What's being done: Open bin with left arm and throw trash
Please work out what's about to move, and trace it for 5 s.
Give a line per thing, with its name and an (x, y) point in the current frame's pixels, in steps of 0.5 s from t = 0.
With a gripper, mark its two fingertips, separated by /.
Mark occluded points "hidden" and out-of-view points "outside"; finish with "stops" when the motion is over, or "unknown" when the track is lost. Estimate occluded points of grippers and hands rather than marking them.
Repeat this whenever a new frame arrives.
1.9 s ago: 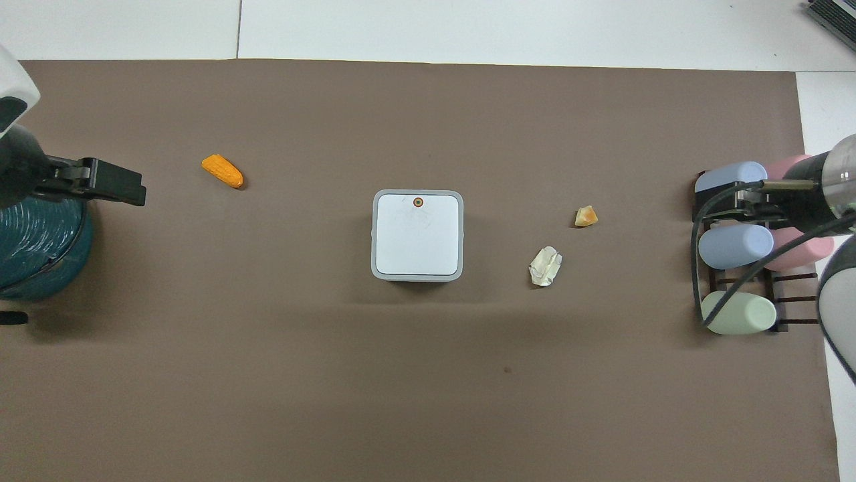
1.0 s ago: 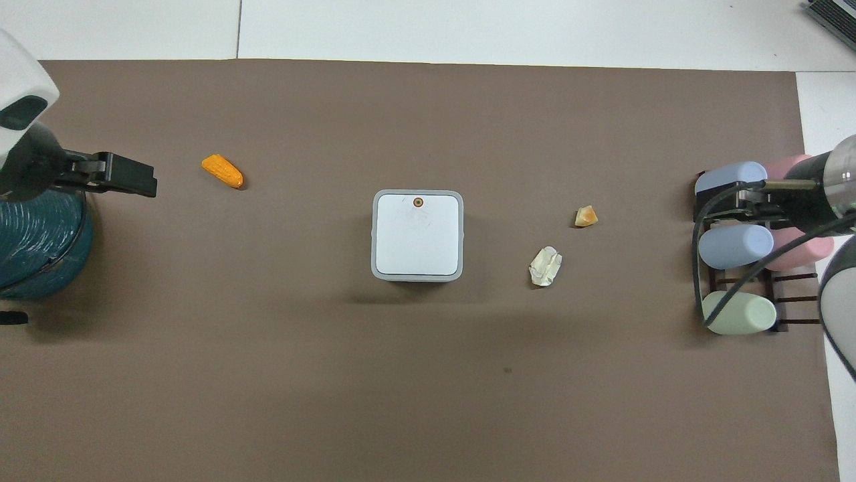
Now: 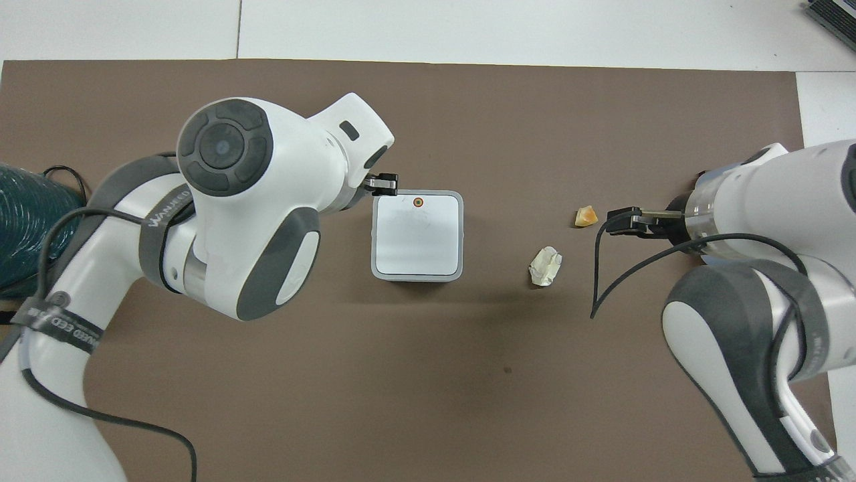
white bin lid: (417, 234) (417, 234) (417, 235) (416, 257) (416, 269) stops
orange toy corn: hidden (222, 170) (222, 170) hidden hidden (222, 170) (222, 170) (222, 169) (221, 168) (226, 165) (262, 149)
crumpled white paper: (544, 265) (544, 265) (544, 265) (548, 267) (541, 258) (512, 231) (466, 214) (431, 225) (433, 250) stops
robot's left gripper: (369, 185)/(359, 184) (399, 198)/(398, 198) (414, 204)/(410, 204) (382, 190)/(370, 190) (305, 143)/(267, 146) (244, 125)/(190, 137) (257, 139)/(218, 165) (235, 148)/(203, 176) (233, 159)/(216, 174) (256, 147)/(241, 159) (350, 151)/(329, 161)
robot's right gripper: (676, 234)/(617, 227) (619, 230)/(566, 223) (590, 244)/(541, 241) (570, 256)/(541, 255) (549, 250)/(548, 250) (532, 219)/(531, 219) (476, 204)/(475, 203) (430, 220)/(427, 214) (450, 234)/(429, 191) (527, 203)/(495, 160) (576, 191)/(537, 157)

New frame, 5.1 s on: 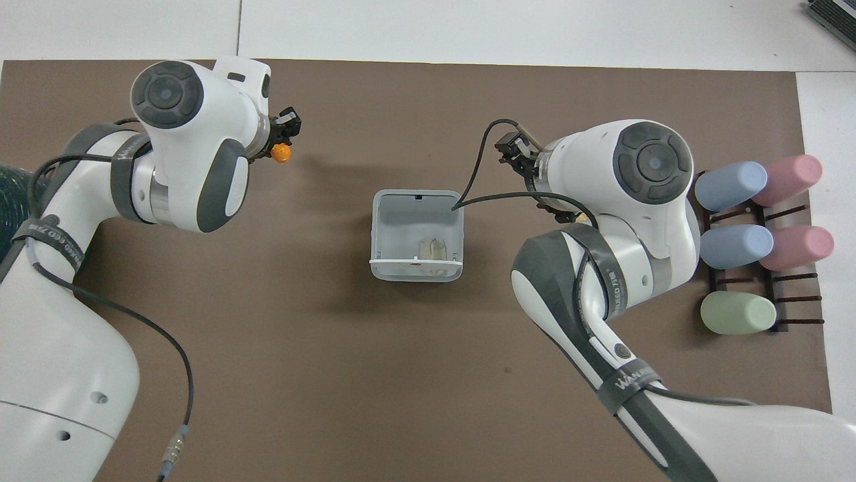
orange toy corn: (273, 145) (413, 202) (423, 218) stops
small beige scrap: hidden (586, 216) (586, 216) (578, 210) (529, 187) (465, 201) (439, 227) (442, 233) stops
robot's left gripper: (374, 163)/(352, 172) (437, 211)/(411, 218) (434, 214)/(380, 227) (294, 164)/(230, 174) (141, 162)/(61, 161) (116, 187)/(26, 181) (128, 185)/(41, 179) (134, 188)/(50, 183) (132, 188)/(48, 183) stops
robot's right gripper: (595, 186)/(553, 156) (609, 207)/(569, 183) (613, 215)/(573, 203) (580, 203)/(572, 202) (543, 174)/(540, 173) (459, 202)/(457, 200) (441, 232)/(423, 214) (458, 237)/(421, 201) (456, 233)/(420, 196) (528, 231)/(487, 198) (645, 239)/(588, 220)

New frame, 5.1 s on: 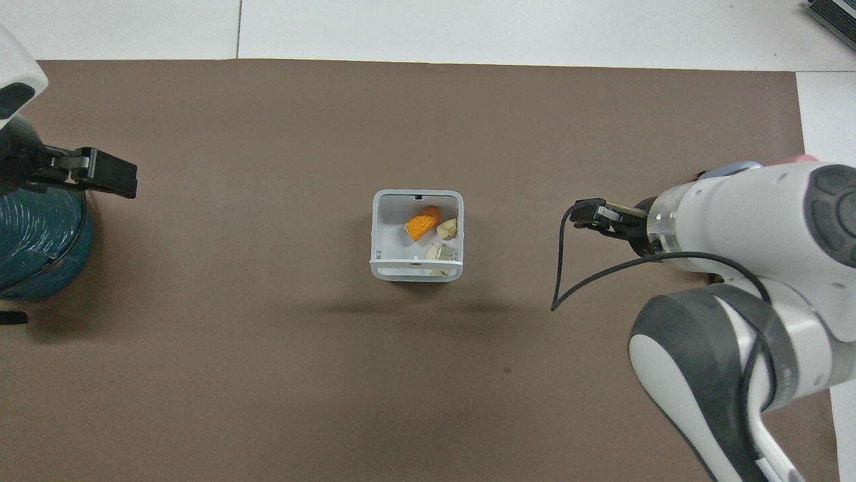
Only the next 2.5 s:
robot's right gripper: (661, 232)/(601, 216) (744, 212)/(673, 209) (774, 207)/(699, 207) (774, 221)/(702, 219) stops

